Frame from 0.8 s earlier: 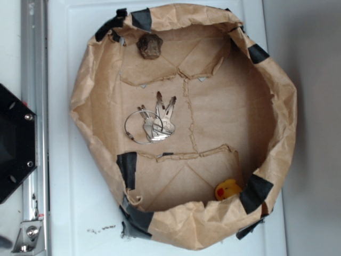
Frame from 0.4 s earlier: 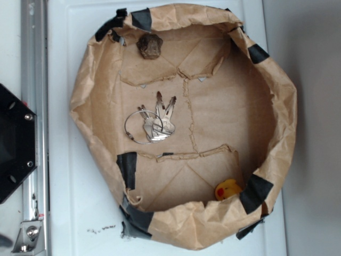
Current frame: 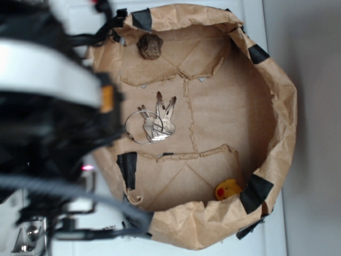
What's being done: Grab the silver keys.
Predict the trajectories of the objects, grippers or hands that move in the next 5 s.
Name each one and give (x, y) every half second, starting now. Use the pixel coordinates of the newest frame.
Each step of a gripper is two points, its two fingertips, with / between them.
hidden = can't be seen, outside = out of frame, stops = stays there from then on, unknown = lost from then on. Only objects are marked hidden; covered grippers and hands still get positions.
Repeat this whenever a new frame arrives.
robot's right gripper: (81, 109)/(79, 187) (144, 92)/(148, 157) (142, 92)/(145, 144) (142, 90)/(145, 140) (142, 90)/(145, 140) (145, 83)/(147, 128) (139, 83)/(137, 127) (134, 91)/(132, 134) (139, 104)/(136, 144) (143, 103)/(142, 144) (142, 106)/(141, 140)

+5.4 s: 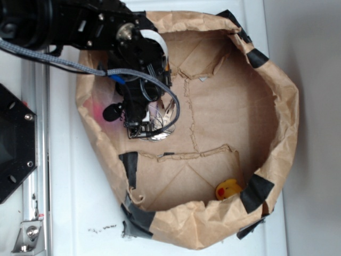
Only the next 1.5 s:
robot's right gripper: (141, 112)/(141, 129) (139, 113)/(140, 124) (136, 114)/(137, 124) (175, 115)/(180, 128)

